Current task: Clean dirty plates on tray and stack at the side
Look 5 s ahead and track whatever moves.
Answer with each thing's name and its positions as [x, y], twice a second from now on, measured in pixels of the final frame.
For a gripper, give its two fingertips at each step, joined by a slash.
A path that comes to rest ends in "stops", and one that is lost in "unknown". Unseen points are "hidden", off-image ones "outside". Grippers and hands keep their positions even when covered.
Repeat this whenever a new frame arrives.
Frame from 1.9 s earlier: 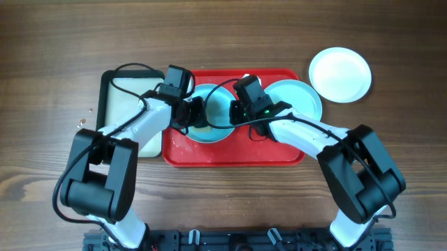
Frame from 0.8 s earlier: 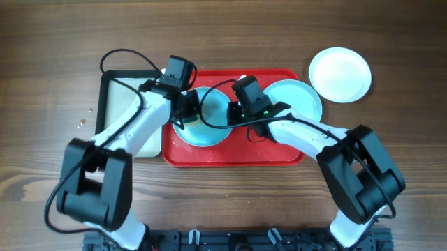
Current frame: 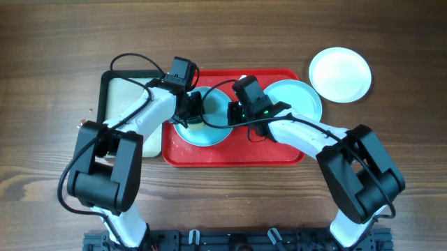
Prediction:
light blue plate: [203, 116] [203, 117] [203, 118] [203, 118] [198, 105] [187, 74] [158, 72] [133, 60] [125, 53] [125, 53] [127, 56]
green and yellow sponge: [195, 114] [207, 114] [184, 109] [132, 107] [123, 116] [126, 121] stops
robot's left gripper: [197, 114]/[197, 114] [218, 115]/[219, 115] [191, 99]/[192, 99] [121, 108]/[121, 108] [124, 121]/[124, 121] stops
robot's right gripper: [234, 112]/[234, 112] [234, 112]/[234, 112] [230, 113]/[237, 112] [231, 113]/[236, 113] [234, 105]/[235, 105] [223, 61]/[223, 61] [185, 58]/[185, 58] [161, 38]/[161, 37] [148, 33]/[148, 33] [148, 35]/[148, 34] [150, 37]/[151, 37]

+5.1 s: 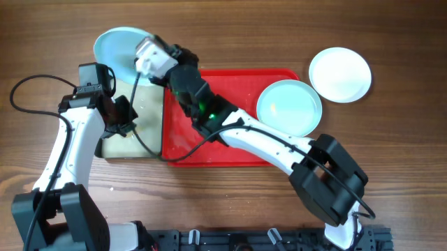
light blue plate: [128, 56] [199, 49] [270, 41] [335, 47] [349, 64] [340, 73] stops
pale green plate: [289, 109] [289, 109] [289, 109] [289, 109] [289, 109] [289, 109] [289, 109] [289, 109] [282, 108] [248, 103] [223, 105]
robot's right gripper: [156, 37]/[157, 37] [182, 64]/[182, 64] [304, 40]/[304, 40] [388, 47]/[389, 47] [375, 81]/[375, 81] [353, 80]/[370, 91] [318, 85]/[336, 88] [320, 100]/[329, 100] [320, 108]/[321, 108] [270, 104]/[270, 104] [249, 100]/[258, 101]

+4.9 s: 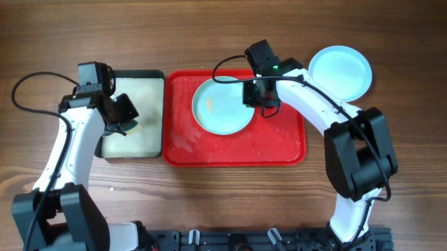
green and yellow sponge: [128, 119] [128, 119] [128, 111] [134, 94] [180, 93] [199, 107] [200, 107] [202, 107] [205, 106] [210, 105] [218, 101]
robot's left gripper: [127, 118]/[127, 118] [127, 118]/[127, 118] [128, 111]/[128, 111] [134, 93]/[134, 93] [182, 92]/[182, 92] [199, 108]/[199, 108] [198, 108]/[199, 108] [202, 108]/[202, 108] [207, 105]/[207, 105] [209, 105]/[209, 105] [222, 108]/[222, 108]
robot's right gripper: [249, 101]/[257, 101] [245, 94]/[252, 93] [250, 104]/[256, 103] [253, 108]/[253, 108] [249, 109]/[250, 109] [246, 108]/[246, 108] [246, 108]/[246, 108] [245, 106]/[246, 106] [248, 106]/[248, 106] stops

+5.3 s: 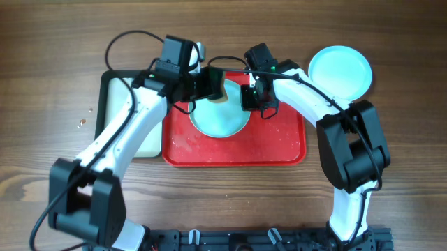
pale green plate: [219, 108] [220, 108] [221, 107] [221, 107] [219, 109] [217, 110] [217, 110] [217, 110] [216, 110] [216, 82] [184, 84]
green and yellow sponge: [217, 86] [205, 102] [205, 104] [218, 107] [212, 91] [164, 85] [137, 100] [140, 106] stops
robot's left gripper: [218, 86]/[218, 86] [203, 103]/[203, 103] [206, 105]/[206, 105] [222, 108]/[222, 108] [230, 97]/[230, 97] [147, 92]/[147, 92] [139, 102]/[140, 102] [130, 104]/[148, 101] [80, 51]/[117, 38] stops
robot's right gripper: [249, 106]/[249, 106] [249, 106]/[249, 106] [249, 105]/[249, 105] [249, 106]/[249, 106] [246, 107]/[247, 107] [243, 107]/[247, 107] [243, 107]/[247, 106] [242, 106]/[248, 106] [245, 107]/[245, 107] [247, 77]/[248, 77] [212, 77]/[212, 77]

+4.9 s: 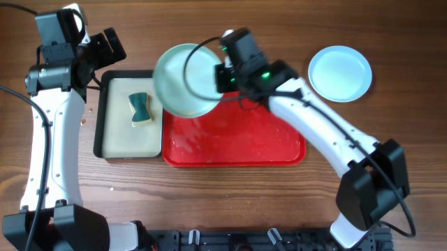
pale green plate: [189, 80] [152, 111] [135, 116] [127, 111] [126, 109] [130, 110] [138, 117] [159, 118] [234, 72] [331, 58] [346, 72]
robot's right gripper: [220, 74]/[220, 74] [180, 98]/[180, 98] [155, 95]/[155, 95] [128, 87]/[128, 86] [129, 87]/[129, 86] [129, 87]/[129, 86] [153, 91]/[153, 91] [177, 98]/[177, 98] [271, 53]/[271, 53] [375, 64]/[376, 64] [376, 81]/[376, 82]

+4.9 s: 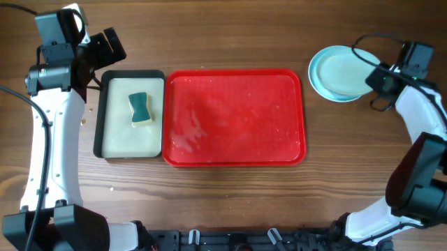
robot's right gripper: [381, 80]/[381, 80] [370, 79]/[377, 84] [325, 71]/[338, 75] [285, 79]/[316, 77] [286, 79]/[316, 77] [286, 79]/[316, 77] [286, 79]/[316, 77] [286, 79]/[316, 77] [279, 67]/[312, 61] [287, 51]/[327, 39] [317, 96]/[365, 81]

